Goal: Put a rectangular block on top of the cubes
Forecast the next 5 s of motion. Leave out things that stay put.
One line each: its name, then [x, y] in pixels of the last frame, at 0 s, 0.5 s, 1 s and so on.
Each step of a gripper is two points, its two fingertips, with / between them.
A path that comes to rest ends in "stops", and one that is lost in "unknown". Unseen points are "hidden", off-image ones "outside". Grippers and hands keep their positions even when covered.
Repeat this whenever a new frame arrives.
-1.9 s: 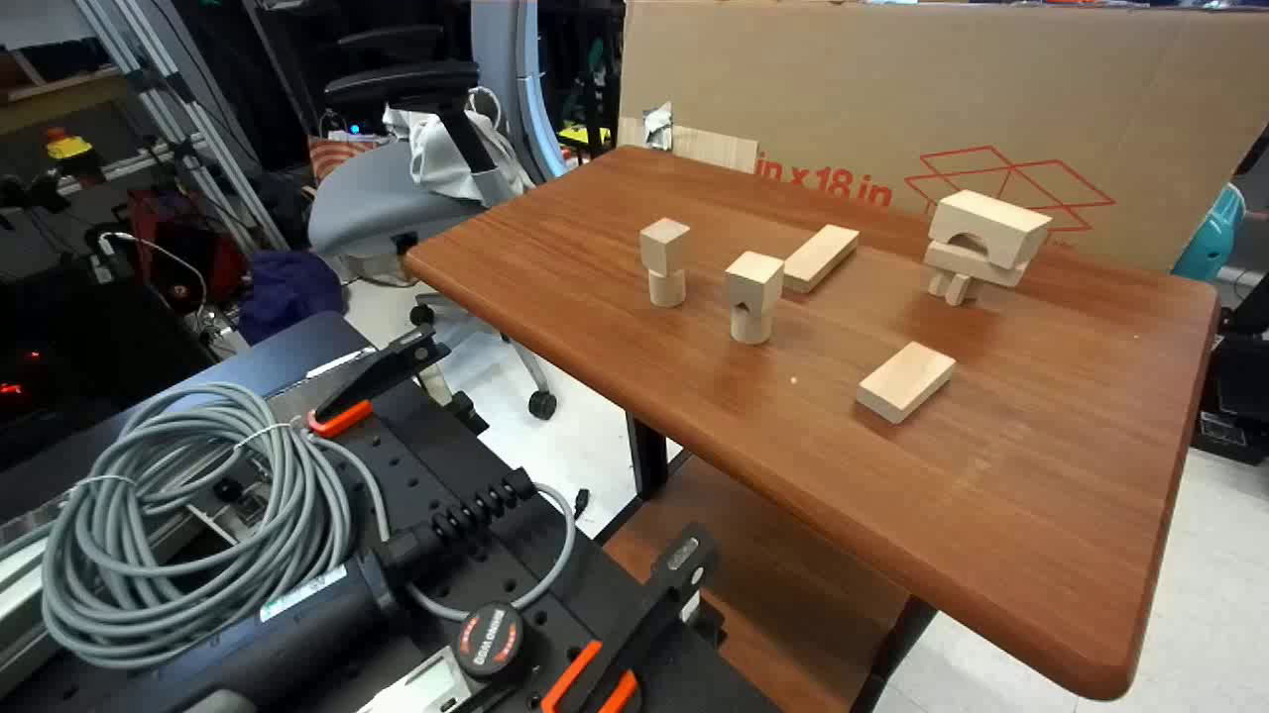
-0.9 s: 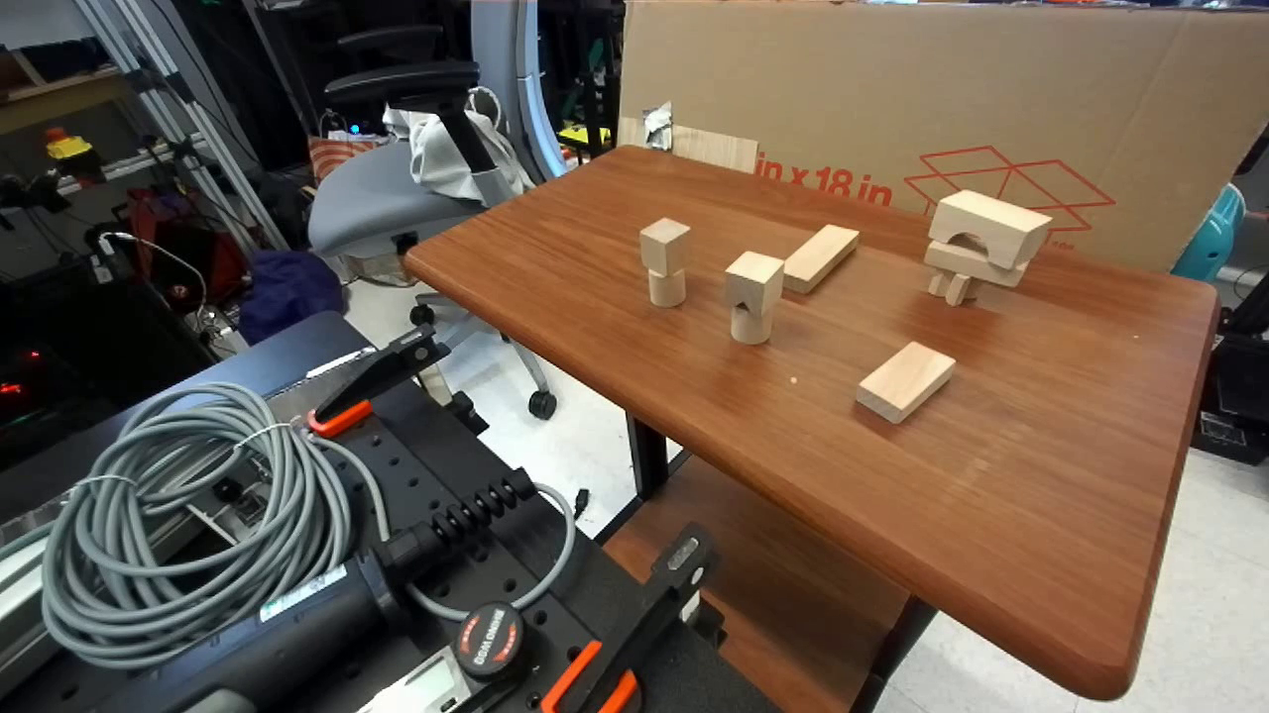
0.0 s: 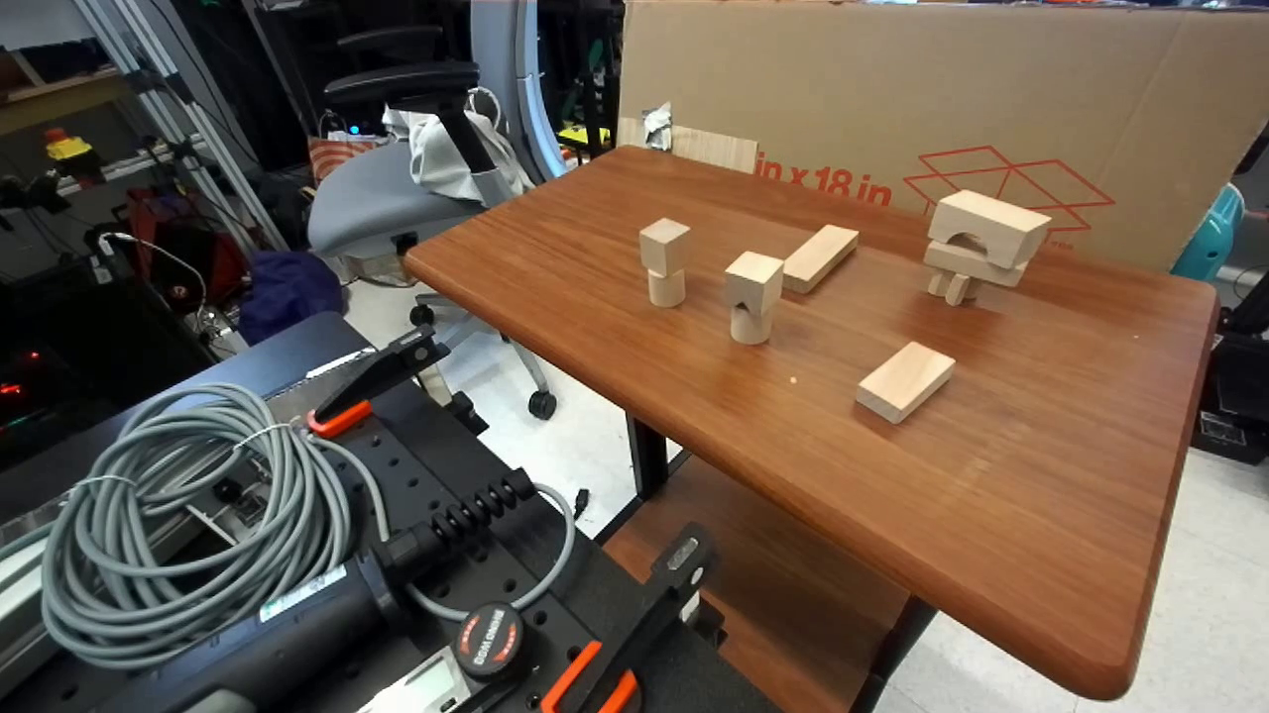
long rectangular wooden block: [819, 257] [819, 257] [819, 257] [819, 257] [819, 257] [819, 257] [819, 257] [824, 260] [839, 263] [833, 236] [862, 177]
gripper: outside outside outside [890, 104]/[794, 87] [881, 191]/[797, 167] [902, 250]/[813, 227] [868, 273]/[782, 255] [843, 275]/[798, 266] [851, 274]/[818, 268] [851, 249]/[812, 249] [883, 171]/[836, 185]

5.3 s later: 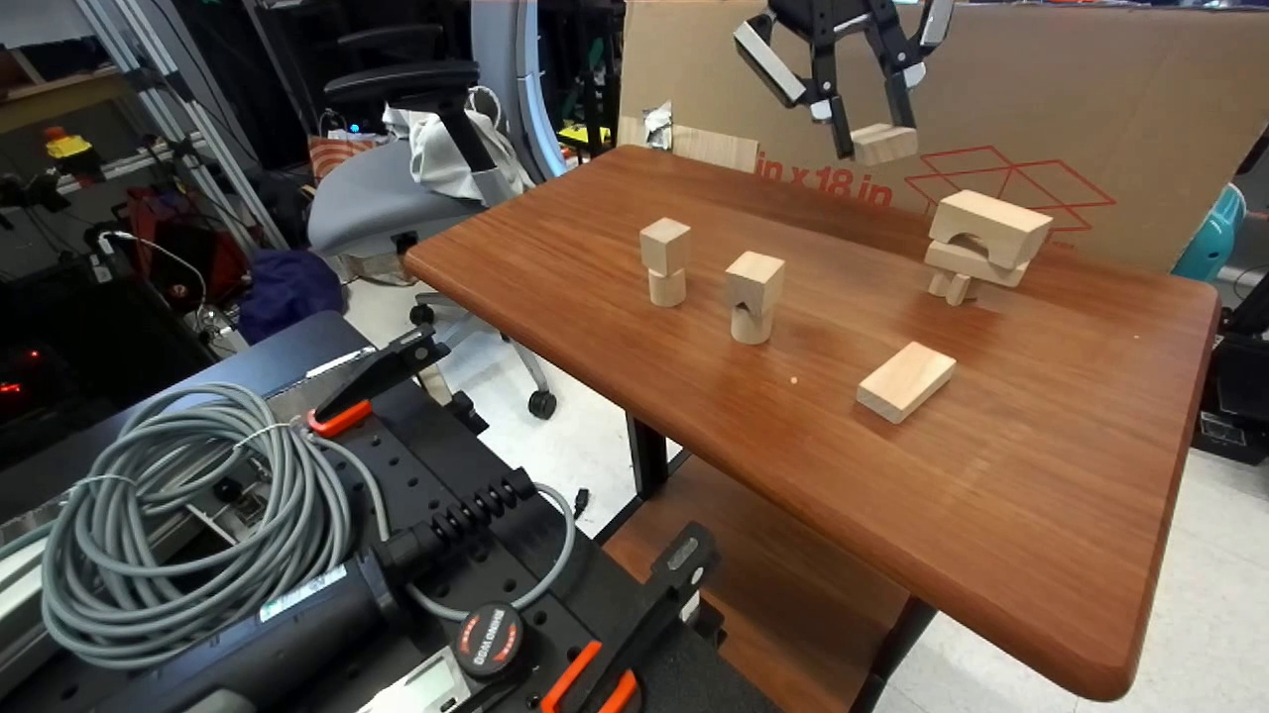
long rectangular wooden block: [882, 143] [874, 158] [839, 192] [779, 209] [744, 230] [719, 233] [710, 226] [704, 216] [701, 209] [706, 218] [712, 227]
gripper: [901, 139]/[851, 157] [943, 125]/[893, 144] [859, 184]/[821, 204] [800, 203]/[765, 220] [765, 224]/[731, 240] [740, 230]/[707, 244] [728, 226]/[695, 240] [720, 211]/[689, 226] [722, 202]/[691, 219] [737, 206]/[706, 225] [739, 211]/[707, 230]

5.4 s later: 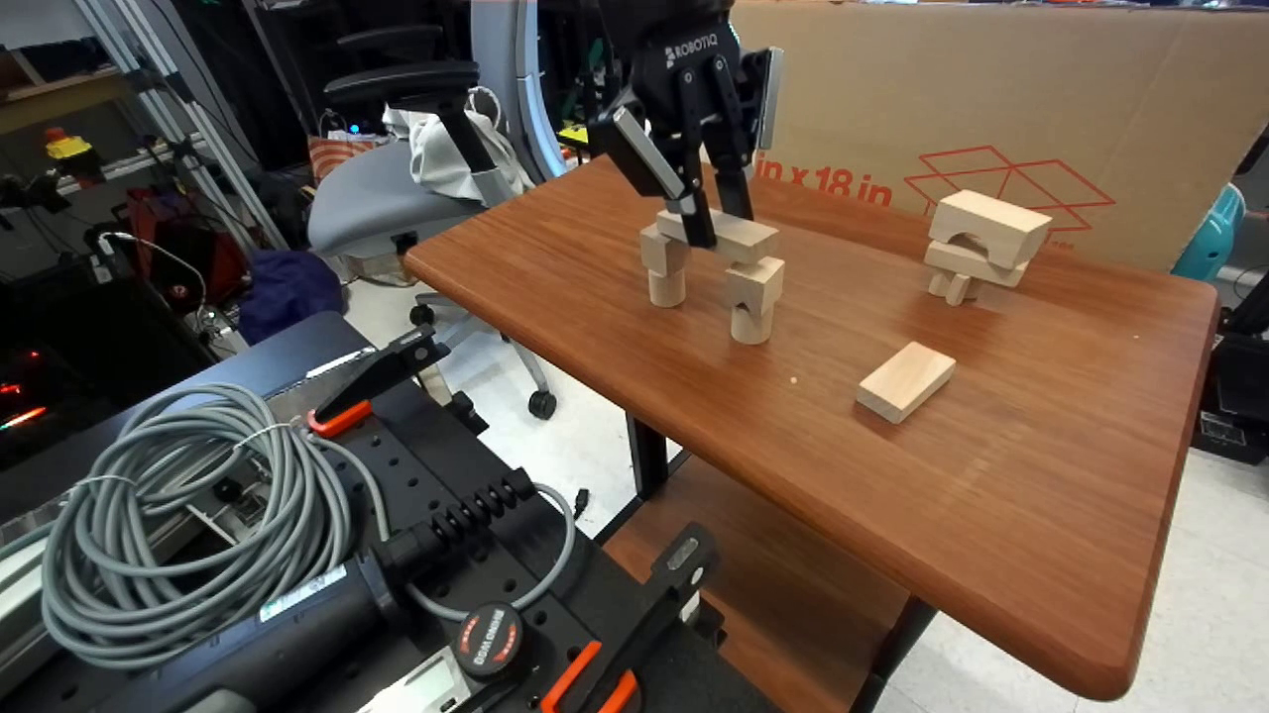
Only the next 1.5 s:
gripper: [737, 224]/[706, 243] [743, 233]/[695, 260] [746, 211]/[651, 259] [757, 113]/[620, 149]

